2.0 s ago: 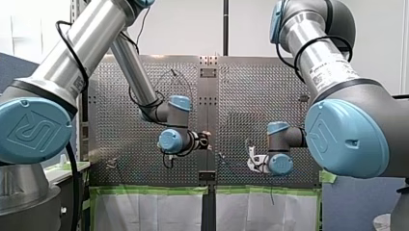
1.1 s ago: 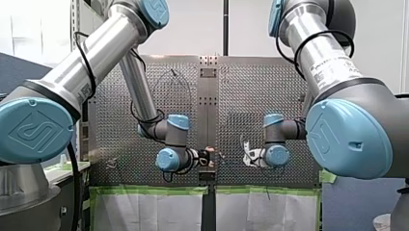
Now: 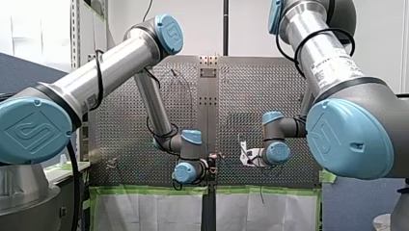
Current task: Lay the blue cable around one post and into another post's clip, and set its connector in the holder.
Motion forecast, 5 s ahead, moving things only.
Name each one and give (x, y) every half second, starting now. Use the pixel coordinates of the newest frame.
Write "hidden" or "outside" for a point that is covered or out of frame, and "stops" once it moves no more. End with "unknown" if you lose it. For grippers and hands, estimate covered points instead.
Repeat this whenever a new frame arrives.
robot's left gripper: (214, 164) (216, 165) (221, 157) (217, 158) (218, 168) (216, 168) (212, 163) (211, 161) (208, 162) stops
robot's right gripper: (259, 161) (257, 160) (256, 160) (259, 158) (260, 154) (260, 157) (260, 155) (260, 158) (263, 156) (266, 155) (271, 154)

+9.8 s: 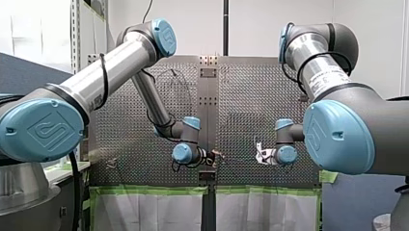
robot's left gripper: (214, 159) (210, 158) (204, 147) (189, 141) (176, 124) (170, 101) (164, 81) (165, 73) (156, 79) stops

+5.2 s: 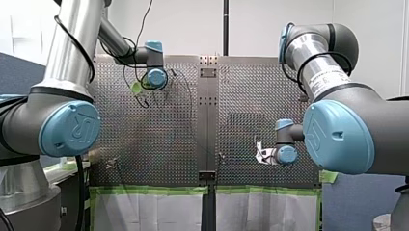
robot's left gripper: (154, 77) (160, 83) (162, 83) (162, 83) (162, 83) (163, 83) (163, 83) (163, 83) (161, 84) stops
robot's right gripper: (274, 157) (274, 157) (277, 147) (277, 131) (280, 105) (287, 93) (301, 87) (315, 94) (315, 94) (311, 100) (304, 97)

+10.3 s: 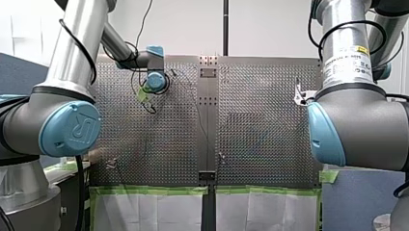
robot's left gripper: (162, 84) (165, 82) (165, 82) (164, 81) (162, 73) (162, 58) (167, 54) (169, 44) (169, 52) (168, 57) (167, 59)

